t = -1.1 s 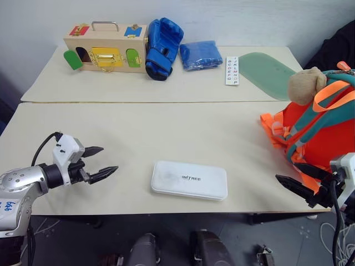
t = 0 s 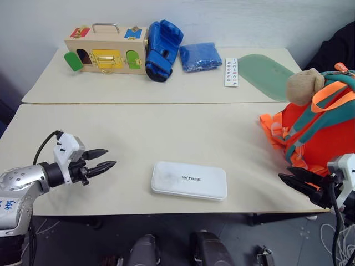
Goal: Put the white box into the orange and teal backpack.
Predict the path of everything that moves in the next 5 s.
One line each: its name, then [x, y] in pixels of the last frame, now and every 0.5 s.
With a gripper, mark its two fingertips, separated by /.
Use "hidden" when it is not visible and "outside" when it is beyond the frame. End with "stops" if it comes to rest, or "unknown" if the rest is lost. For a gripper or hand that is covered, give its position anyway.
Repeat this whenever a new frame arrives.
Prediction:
white box: [189, 181] [189, 181] [195, 181] [195, 181] [197, 181] [199, 179] [199, 173] [181, 148] [166, 128] [154, 110] [139, 85]
orange and teal backpack: [329, 125] [329, 125] [329, 125] [329, 125] [329, 125] [329, 125] [329, 125] [329, 125] [329, 125] [310, 123] [277, 118]
beige plush zipper charm: [306, 87] [306, 87] [306, 87] [306, 87] [308, 88] [312, 90] [312, 90] [313, 90] [310, 87] [281, 89] [238, 96]
left gripper: [116, 162]/[108, 151] [148, 169]/[146, 167] [158, 179]/[157, 177] [149, 181]/[144, 172] [161, 179]/[154, 175] [180, 174]/[172, 176] [190, 170]/[182, 172] [171, 148]/[165, 151] [157, 130]/[151, 134] [148, 113]/[143, 118] [135, 91]/[131, 96]
right gripper: [278, 175]/[287, 168] [246, 173]/[248, 172] [233, 180]/[235, 178] [237, 181]/[239, 180] [237, 186]/[238, 185] [235, 187]/[236, 185] [233, 188]/[235, 185] [255, 177]/[266, 171] [279, 143]/[290, 138] [268, 132]/[273, 130] [239, 143]/[243, 141]

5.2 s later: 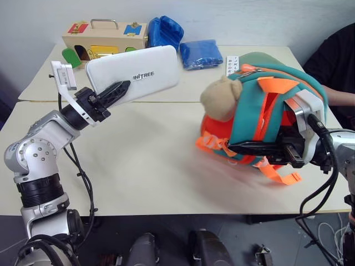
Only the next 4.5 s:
white box: [133, 75] [150, 75] [169, 78] [212, 104] hidden hidden hidden hidden hidden hidden
orange and teal backpack: [264, 116] [257, 122] [257, 127] [260, 129] [258, 126] [255, 123] [253, 121] [253, 121] [246, 120] [242, 118]
beige plush zipper charm: [221, 99] [219, 112] [223, 123] [223, 123] [215, 118] [211, 111] [211, 107] [211, 105] [181, 107] [169, 133]
left gripper: [130, 82]/[126, 88] [142, 83]/[137, 87] [154, 88]/[149, 89] [193, 111]/[190, 107] [229, 122]/[226, 116] [217, 116]/[210, 98] [209, 113]/[198, 87] [214, 110]/[202, 91] [178, 108]/[171, 97] [168, 132]/[163, 123]
right gripper: [228, 147]/[231, 145] [236, 162]/[239, 159] [244, 172]/[247, 170] [242, 174]/[245, 171] [231, 168]/[234, 166] [224, 162]/[227, 160] [221, 158]/[223, 156] [219, 155]/[222, 154] [228, 157]/[230, 155] [230, 154]/[232, 152]

